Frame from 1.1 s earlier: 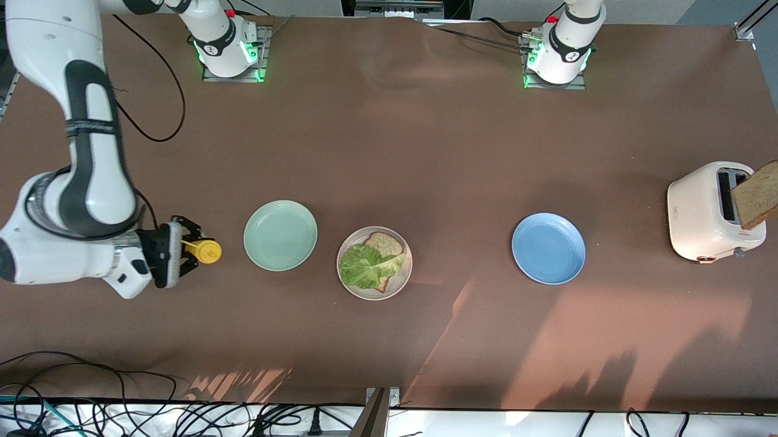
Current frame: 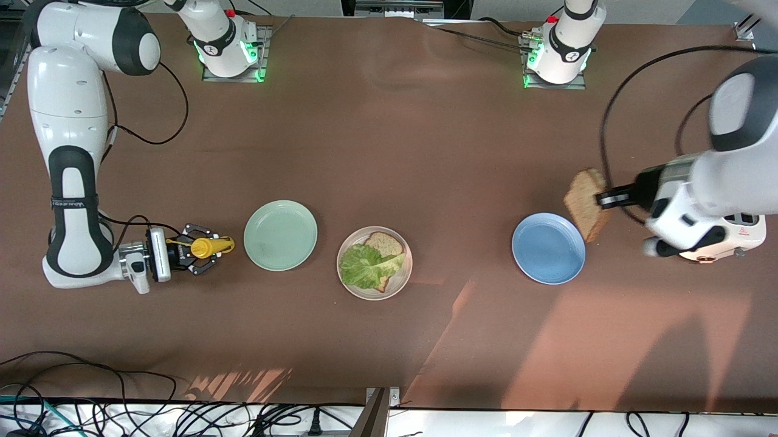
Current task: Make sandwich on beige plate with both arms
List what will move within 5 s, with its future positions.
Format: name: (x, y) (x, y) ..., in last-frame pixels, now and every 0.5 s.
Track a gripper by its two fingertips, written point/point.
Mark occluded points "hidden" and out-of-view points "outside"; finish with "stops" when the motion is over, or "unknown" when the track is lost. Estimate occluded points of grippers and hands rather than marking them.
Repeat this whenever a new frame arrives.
slice of toasted bread: (587, 204) (479, 237) (395, 278) (379, 277) (366, 273) (365, 268) (370, 266) (375, 268) stops
robot's left gripper: (600, 198)/(604, 197) (485, 232)/(488, 230) (400, 270)/(403, 268) (373, 270)/(376, 268) (368, 263)/(370, 262) (368, 259)/(370, 257) (367, 255)/(382, 245) (379, 255)/(405, 241) (434, 266)/(463, 252) (549, 260)/(587, 247) (625, 252)/(670, 246)
robot's right gripper: (230, 247)/(228, 239) (233, 249)/(231, 239) (227, 261)/(222, 230) (208, 262)/(204, 230) (161, 269)/(160, 235) (96, 264)/(110, 228) (70, 246)/(98, 214) (77, 220)/(118, 207) (84, 186)/(128, 182) (65, 178)/(110, 176) (54, 178)/(101, 175)

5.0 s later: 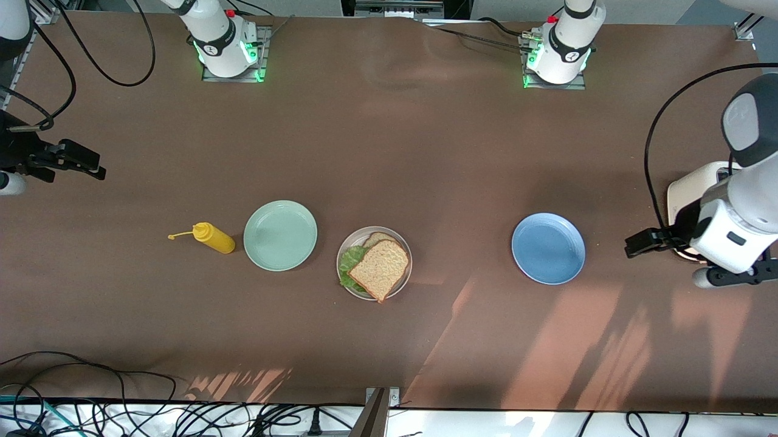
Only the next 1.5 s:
robot's left gripper: (627, 252)/(672, 246) (671, 253)/(717, 247) (687, 253)/(733, 245) (684, 250)/(730, 242)
robot's right gripper: (54, 178)/(101, 175) (45, 177)/(92, 176) (44, 172)/(91, 171) (39, 169)/(88, 169)

